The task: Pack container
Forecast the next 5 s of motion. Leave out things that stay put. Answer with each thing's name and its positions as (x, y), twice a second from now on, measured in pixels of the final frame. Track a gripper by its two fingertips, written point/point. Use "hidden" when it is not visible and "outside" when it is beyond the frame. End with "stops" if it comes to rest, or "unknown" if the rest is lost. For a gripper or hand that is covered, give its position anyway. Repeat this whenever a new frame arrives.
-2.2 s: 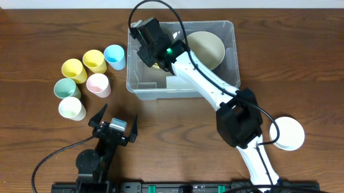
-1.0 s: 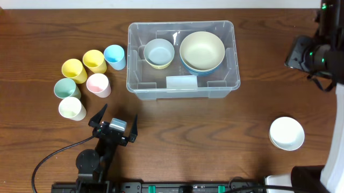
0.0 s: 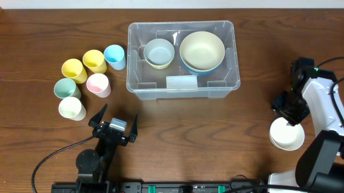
white bowl: (287, 133) (289, 127) (258, 97) (205, 52) (167, 29) (157, 37) (157, 44) (159, 50) stops
robot's left gripper: (108, 105)/(136, 114) (108, 105)/(135, 114) (108, 105)/(135, 114) (108, 105)/(135, 114) (108, 105)/(135, 114) (108, 105)/(135, 114) (108, 105)/(135, 114) (108, 105)/(136, 114) (108, 105)/(136, 114) (108, 105)/(136, 113) (94, 99)/(125, 105)
robot's right gripper: (277, 115)/(287, 124) (275, 120)/(276, 121) (279, 86)/(279, 86) (225, 8)/(225, 8) (144, 45)/(144, 45) (142, 45)/(142, 45) (147, 53)/(147, 52) (141, 56)/(162, 42) outside (305, 38)/(332, 54) (312, 49)/(335, 67)

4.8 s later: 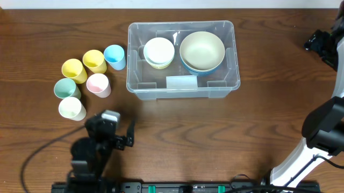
pink cup: (99, 85) (99, 85) (99, 85) (99, 85) (100, 85) (102, 85) (110, 75) (129, 49) (153, 38) (162, 53) (170, 68)
robot's left gripper: (106, 110)/(133, 117) (85, 90)/(119, 96) (85, 77)/(111, 73) (89, 85)/(103, 79) (86, 91)/(98, 82) (91, 94)/(92, 93) (98, 81)/(98, 81) (110, 50)/(111, 50) (153, 39)/(154, 39) (159, 58)/(160, 58) (163, 71)/(164, 71)

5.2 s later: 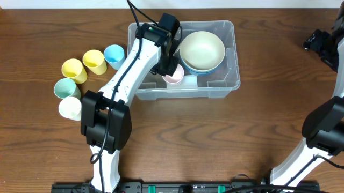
robot's left gripper: (163, 71)/(164, 71) (164, 70)/(165, 70) (167, 74)/(167, 74) (167, 72)/(168, 73) (167, 75)/(167, 75) (163, 74)/(171, 77) (154, 47)/(166, 52) (72, 29)/(89, 25) (85, 49)/(99, 46) (87, 51)/(100, 47) (71, 52)/(87, 49)

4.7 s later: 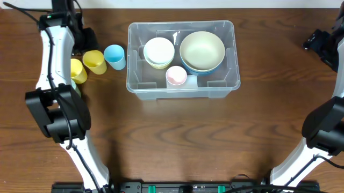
yellow cup: (95, 62) (95, 62) (96, 57) (97, 58) (92, 50) (143, 36) (167, 53) (175, 70) (176, 73) stops
yellow cup: (75, 71) (75, 71) (76, 68) (76, 61) (76, 63) hidden hidden (76, 61) (76, 59) (76, 64) (76, 67)
robot's left gripper: (79, 50)/(93, 47) (75, 57)/(91, 54) (86, 61)/(89, 60) (88, 61)/(89, 61) (84, 55)/(84, 55) (126, 26)/(126, 26) (167, 60)/(167, 60) (166, 67)/(167, 67) (158, 63)/(171, 69) (139, 39)/(155, 45) (83, 41)/(99, 38)

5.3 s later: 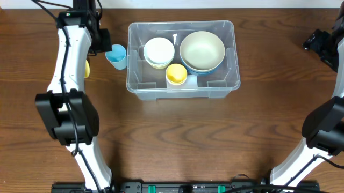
yellow cup: (76, 68) (76, 65) (76, 60) (76, 59) hidden (76, 66) (76, 64) (76, 62) hidden (76, 64) (76, 63)
blue cup: (117, 56) (117, 57) (117, 59) (107, 23) (161, 46) (176, 66) (175, 70) stops
robot's left gripper: (92, 50)/(107, 48) (101, 57)/(111, 56) (106, 59)/(107, 59) (95, 25)/(95, 25) (159, 50)/(160, 51) (164, 60)/(165, 61) (162, 64)/(166, 66) (155, 52)/(167, 56) (74, 0)/(94, 2) (72, 35)/(87, 37) (74, 45)/(87, 48)

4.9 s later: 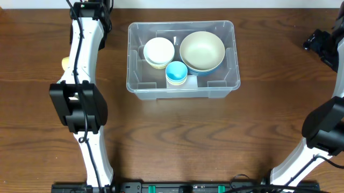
yellow cup: (76, 63) (76, 63) (76, 64) (76, 64) (76, 62) (76, 62) (73, 60) (94, 39) (118, 37) (145, 58) (148, 73)
robot's left gripper: (72, 43)/(86, 46) (77, 52)/(89, 55) (63, 58)/(74, 60) (71, 54)/(82, 56) (75, 56)/(86, 58) (75, 59)/(83, 60) (67, 61)/(68, 61) (84, 45)/(84, 45) (100, 31)/(101, 31) (134, 57)/(134, 57) (137, 73)/(138, 73)

